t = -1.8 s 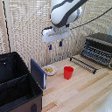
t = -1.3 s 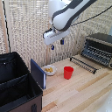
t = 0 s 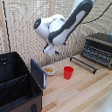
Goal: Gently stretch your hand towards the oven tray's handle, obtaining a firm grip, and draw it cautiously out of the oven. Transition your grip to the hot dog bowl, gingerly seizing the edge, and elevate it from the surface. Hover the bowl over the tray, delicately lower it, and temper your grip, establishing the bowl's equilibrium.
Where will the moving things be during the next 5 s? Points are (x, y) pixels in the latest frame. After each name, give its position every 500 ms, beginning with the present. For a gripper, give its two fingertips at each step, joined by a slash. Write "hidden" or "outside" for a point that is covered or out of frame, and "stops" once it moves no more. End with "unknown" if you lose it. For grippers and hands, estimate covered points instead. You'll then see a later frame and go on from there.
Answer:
gripper: (64, 45)/(58, 53) (66, 45)/(62, 53) (68, 45)/(65, 53) (73, 43)/(70, 52) (80, 44)/(75, 51) (86, 44)/(81, 51) (90, 44)/(85, 51) (95, 45)/(90, 52) (99, 48)/(94, 55) (98, 52)/(95, 56) (97, 52)/(97, 52)

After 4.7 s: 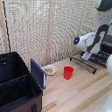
dark metal oven tray: (104, 49) (104, 49) (101, 50) (98, 51) (97, 52) stops
gripper: (98, 52)/(96, 55) (97, 52)/(97, 52) (94, 53)/(93, 53) (88, 56)/(88, 56) (87, 56)/(85, 60) (85, 51)/(81, 58) (83, 44)/(78, 52) (81, 43)/(75, 50) (76, 44)/(70, 51) (71, 45)/(64, 50) (66, 46)/(58, 49)

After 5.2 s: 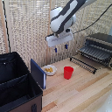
white bowl with hot dog: (50, 70) (50, 70) (50, 70) (50, 70) (50, 68) (50, 68) (48, 67) (46, 67) (45, 67) stops
gripper: (66, 49)/(57, 51) (60, 56)/(52, 58) (59, 61)/(50, 63) (60, 64)/(51, 66) (59, 67)/(50, 69) (56, 68)/(51, 69) (53, 66)/(52, 66) (52, 65)/(51, 66) (50, 64)/(50, 65) (50, 60)/(50, 60) (51, 58)/(49, 59)

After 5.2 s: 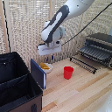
white bowl with hot dog: (46, 68) (46, 68) (46, 68) (46, 68) (45, 69) (47, 67) (49, 57) (52, 48) (60, 41) (70, 36) (81, 30)
gripper: (52, 60)/(48, 60) (54, 65)/(46, 66) (54, 65)/(46, 67) (54, 66)/(48, 68) (52, 68)/(51, 68) (53, 64)/(52, 64) (56, 55)/(55, 55) (58, 45)/(58, 45) (63, 34)/(63, 35) (73, 28)/(73, 28) (87, 26)/(86, 26)

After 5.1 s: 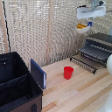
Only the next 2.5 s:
white bowl with hot dog: (83, 29) (88, 36) (93, 44) (96, 50) stops
gripper: (89, 26)/(89, 26) (100, 32)/(100, 33) (104, 42)/(103, 42) (105, 48)/(104, 48) (105, 49)/(104, 49) (108, 46)/(100, 47)

